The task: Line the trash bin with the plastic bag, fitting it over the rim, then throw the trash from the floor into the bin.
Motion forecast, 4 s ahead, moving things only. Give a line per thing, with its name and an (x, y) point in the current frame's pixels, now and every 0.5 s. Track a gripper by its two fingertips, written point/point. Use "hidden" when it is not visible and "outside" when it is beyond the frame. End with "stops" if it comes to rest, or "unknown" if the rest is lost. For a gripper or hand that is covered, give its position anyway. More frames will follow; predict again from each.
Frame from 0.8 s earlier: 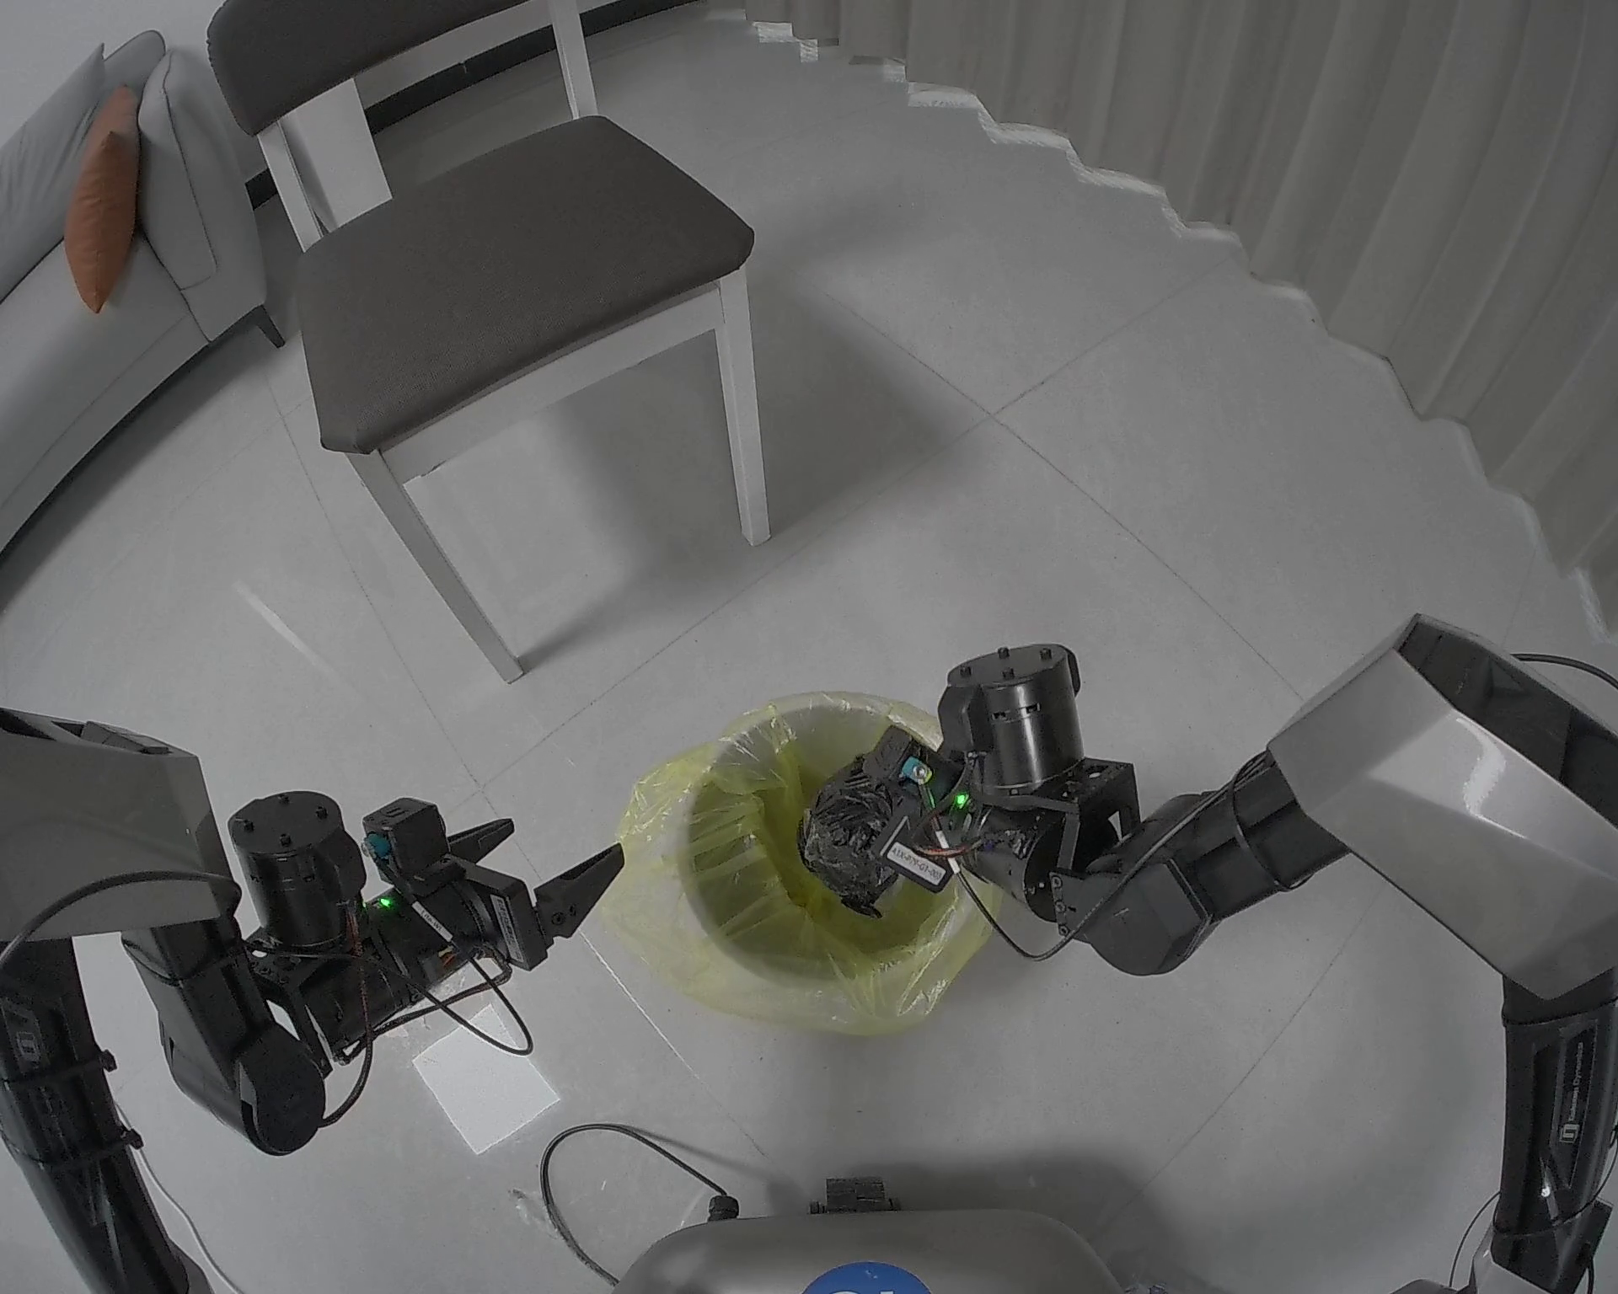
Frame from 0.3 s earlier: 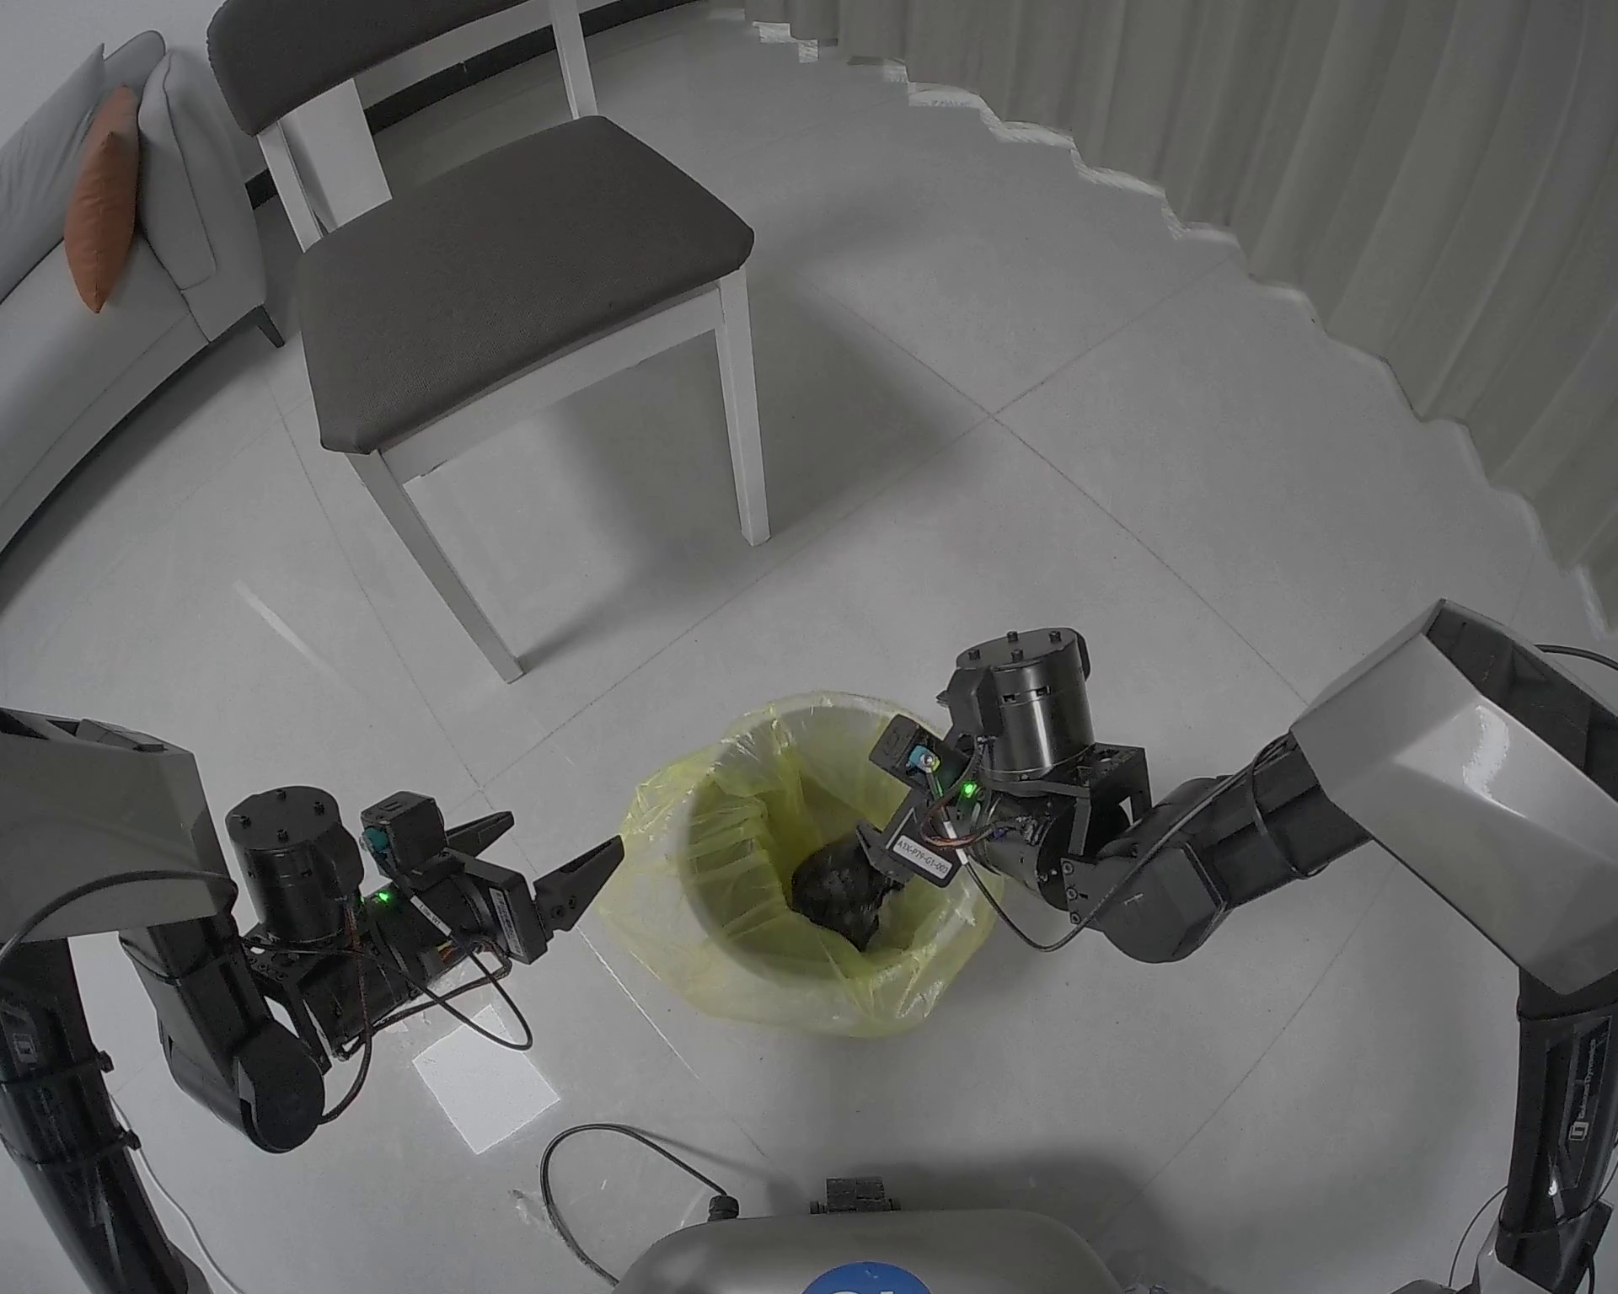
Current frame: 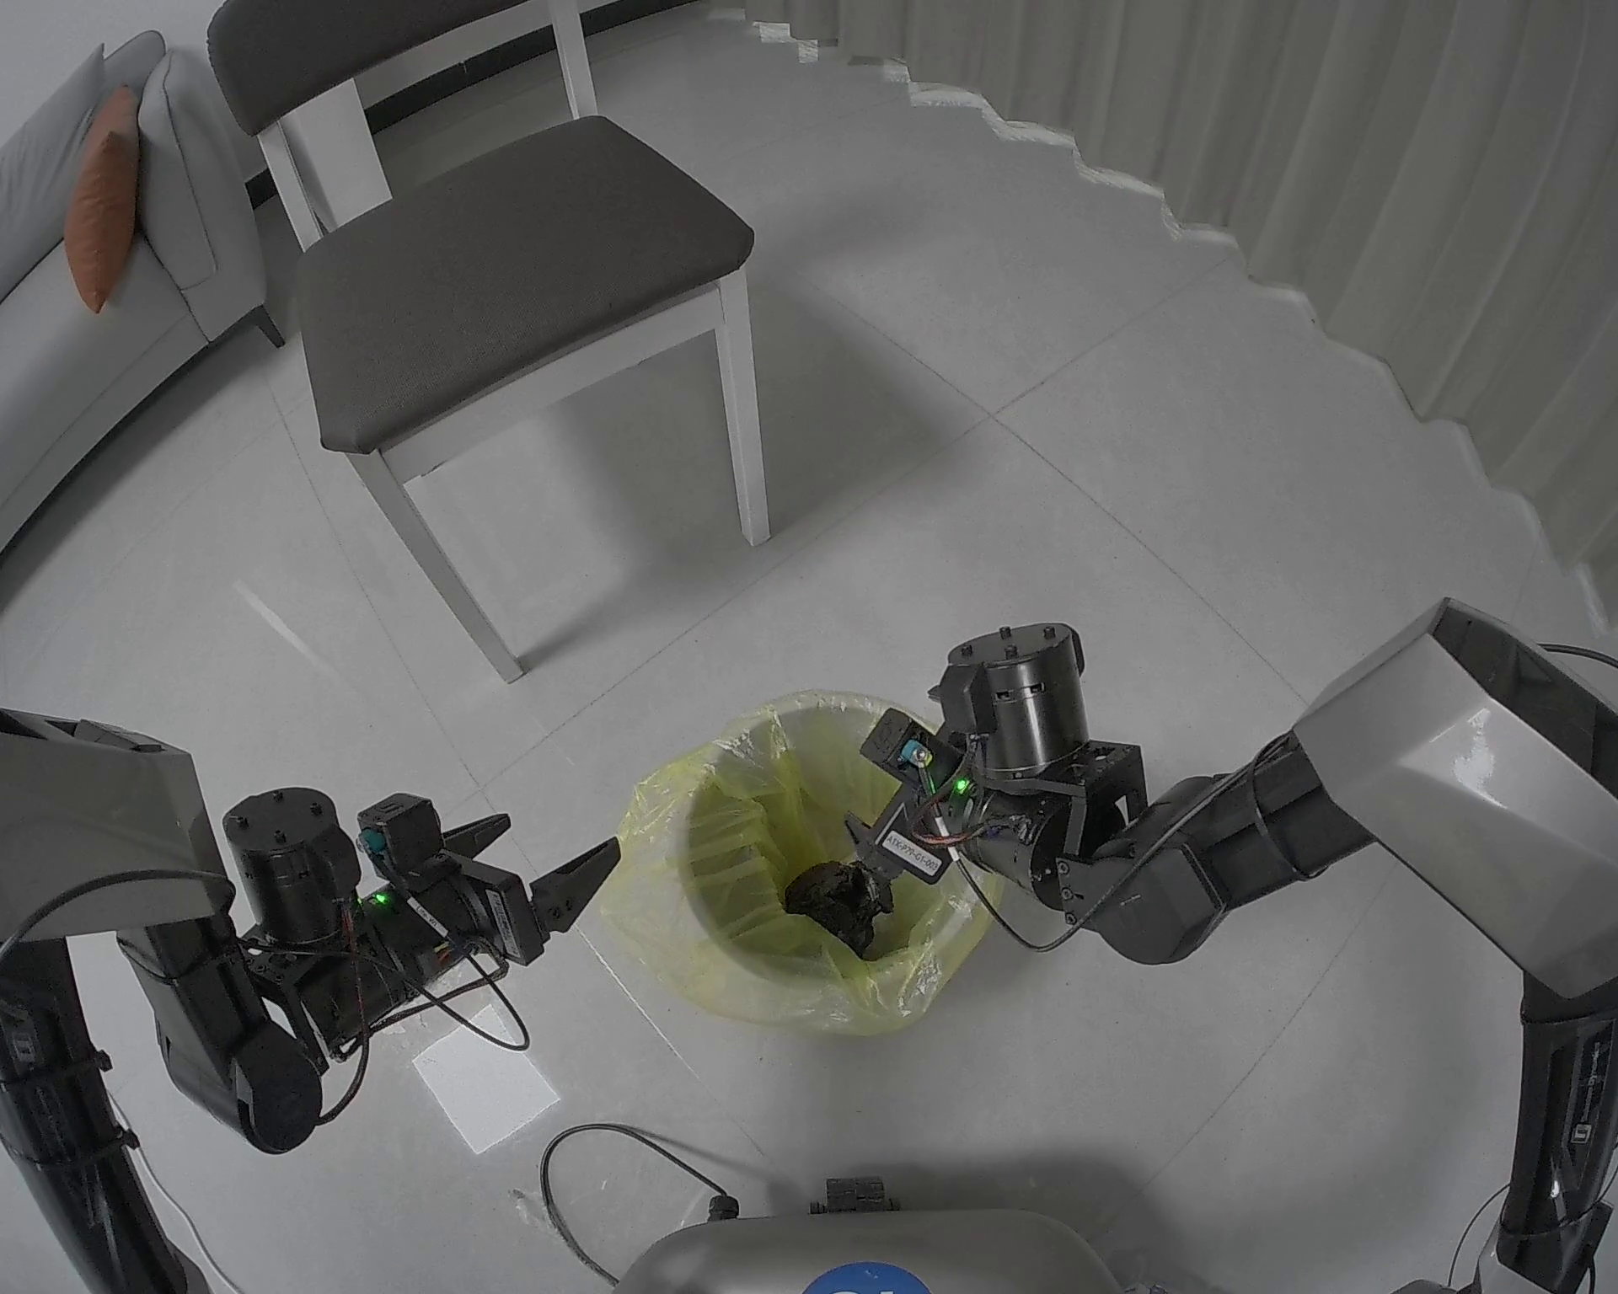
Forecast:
robot's left gripper: (511, 830)/(617, 860) (520, 849)/(624, 876) (550, 857)/(648, 885) (583, 856)/(680, 887) (428, 749)/(529, 768) (232, 715)/(332, 736) (135, 876)/(225, 930) (127, 1101)/(243, 1210) (103, 1086)/(217, 1171)
robot's right gripper: (862, 797)/(946, 685) (928, 651)/(1050, 560) (1139, 552)/(1269, 483) (1195, 492)/(1327, 438) (1297, 458)/(1423, 432) (1505, 625)/(1606, 590) (1594, 818)/outside (1586, 1013)/outside (1530, 1074)/(1614, 1022)

